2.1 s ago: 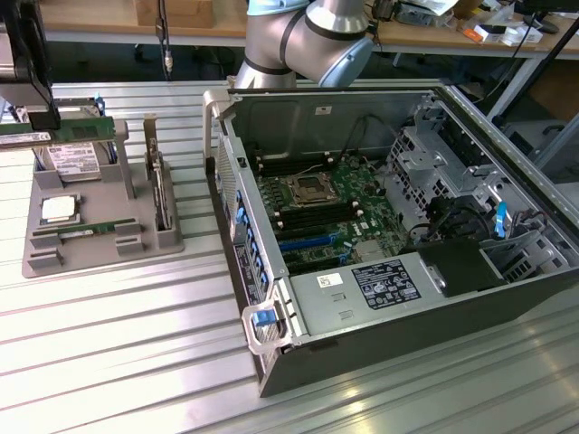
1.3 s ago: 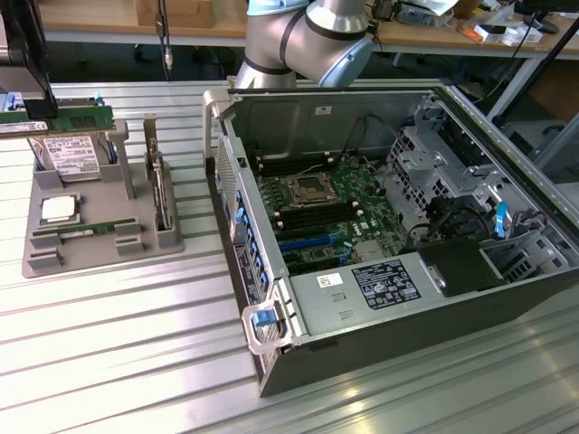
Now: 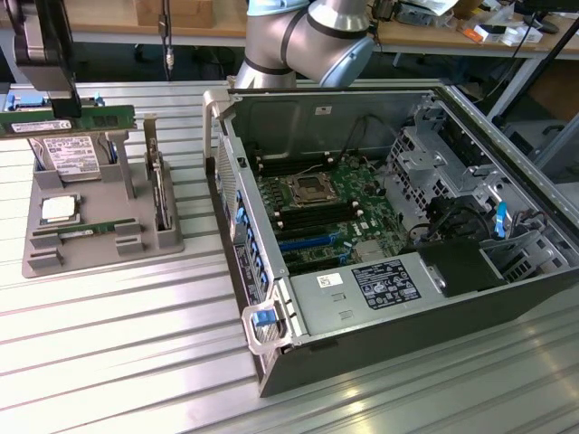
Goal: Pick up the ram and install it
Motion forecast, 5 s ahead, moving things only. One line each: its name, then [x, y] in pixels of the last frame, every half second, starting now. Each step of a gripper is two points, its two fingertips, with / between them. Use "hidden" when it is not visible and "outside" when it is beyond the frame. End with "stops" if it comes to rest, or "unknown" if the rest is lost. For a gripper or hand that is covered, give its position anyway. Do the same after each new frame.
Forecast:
green RAM stick: [60, 122] [71, 122] [81, 121] [90, 121] [99, 120] [108, 120] [117, 119] [127, 119] [137, 118] [147, 118] [155, 118]
gripper: [68, 113]/[68, 114] [81, 112]/[81, 114] [92, 112]/[92, 113] [106, 111]/[106, 113] [111, 111]/[111, 112] [118, 111]/[119, 112] [126, 110]/[126, 112] [138, 110]/[138, 111] [149, 109]/[149, 111] [158, 109]/[158, 110] [165, 109]/[165, 110]

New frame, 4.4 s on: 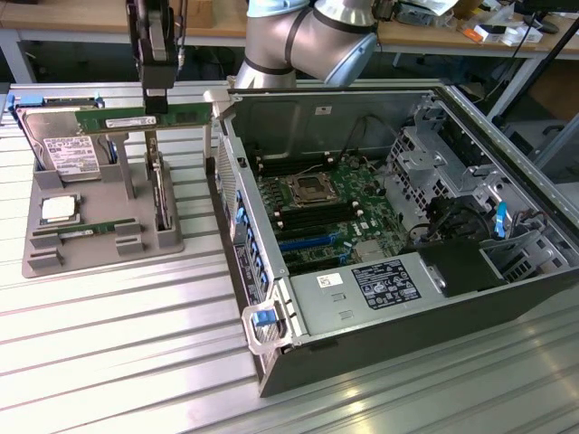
green RAM stick: [145, 118] [154, 118] [162, 118] [171, 117] [180, 117] [191, 116] [202, 116] [214, 116] [228, 115] [237, 115] [244, 115]
gripper: [156, 109]/[157, 111] [163, 109]/[164, 110] [174, 109]/[174, 110] [182, 108]/[183, 110] [190, 108]/[190, 109] [201, 108]/[201, 109] [212, 107]/[212, 108] [222, 107]/[223, 108] [239, 106]/[240, 108] [245, 106]/[246, 107] [252, 106]/[253, 107]

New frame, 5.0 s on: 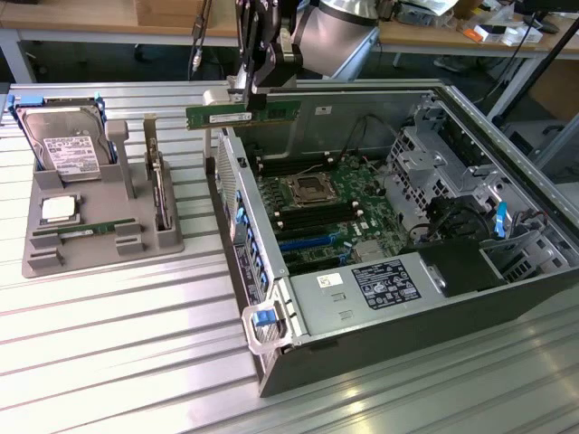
green RAM stick: [244, 115] [250, 114] [256, 114] [261, 114] [265, 114] [272, 114] [281, 114] [292, 114] [299, 113] [307, 113] [315, 113]
gripper: [252, 106]/[253, 107] [257, 106]/[258, 107] [262, 106]/[262, 107] [267, 106]/[267, 107] [273, 106]/[273, 107] [279, 106]/[279, 107] [288, 106]/[289, 107] [299, 105]/[299, 107] [306, 105]/[307, 106] [316, 105]/[317, 106] [324, 105]/[324, 106]

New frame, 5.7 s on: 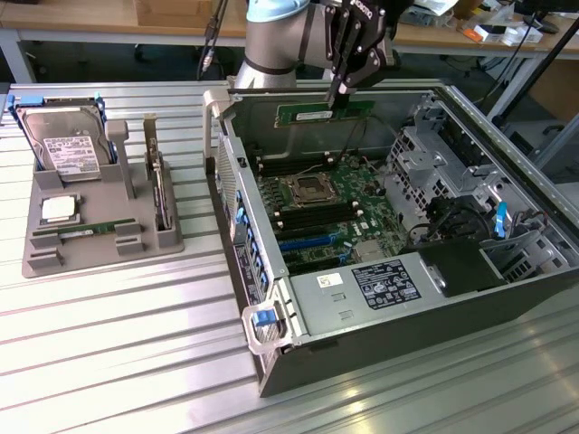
green RAM stick: [325, 113] [335, 113] [346, 112] [352, 112] [359, 112] [367, 112] [373, 112] [376, 113] [375, 115] [374, 118] [374, 121]
gripper: [334, 105]/[335, 106] [342, 104]/[343, 106] [353, 104]/[354, 105] [359, 104]/[360, 105] [366, 104]/[367, 105] [375, 104]/[376, 105] [382, 104]/[383, 105] [386, 104]/[387, 105] [386, 104]/[387, 105] [385, 105]/[386, 106] [382, 114]/[383, 115]

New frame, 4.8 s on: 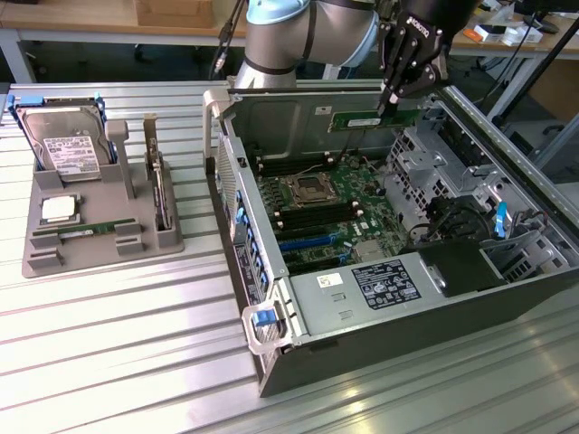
green RAM stick: [374, 119] [375, 124] [376, 128] [377, 133] [378, 137] [379, 142] [380, 146] [378, 149] [377, 151] [375, 154] [374, 156]
gripper: [383, 111]/[384, 112] [382, 117]/[383, 118] [384, 121]/[384, 122] [386, 125]/[387, 126] [388, 130]/[389, 131] [390, 134]/[390, 135] [389, 139]/[390, 140] [386, 143]/[387, 144] [385, 145]/[385, 146] [383, 148]/[384, 149] [382, 151]/[383, 152]

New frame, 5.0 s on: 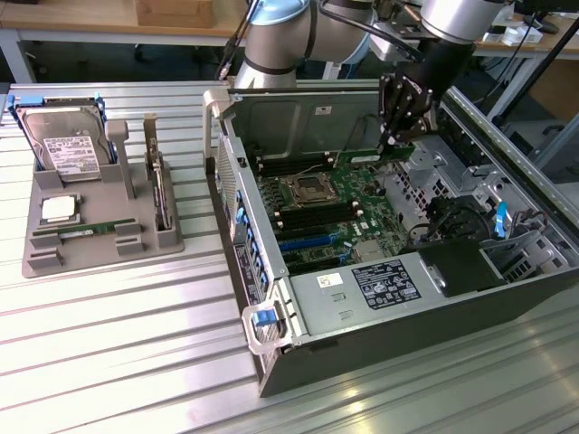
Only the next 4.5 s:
green RAM stick: [374, 156] [372, 160] [370, 164] [368, 167] [367, 170] [365, 173] [363, 177] [362, 181] [360, 184] [359, 187]
gripper: [382, 151]/[383, 152] [380, 154]/[381, 155] [377, 159]/[378, 160] [376, 162]/[376, 163] [375, 164]/[375, 165] [373, 168]/[373, 169] [371, 171]/[372, 172] [369, 176]/[369, 177] [367, 178]/[368, 179] [366, 181]/[367, 182]

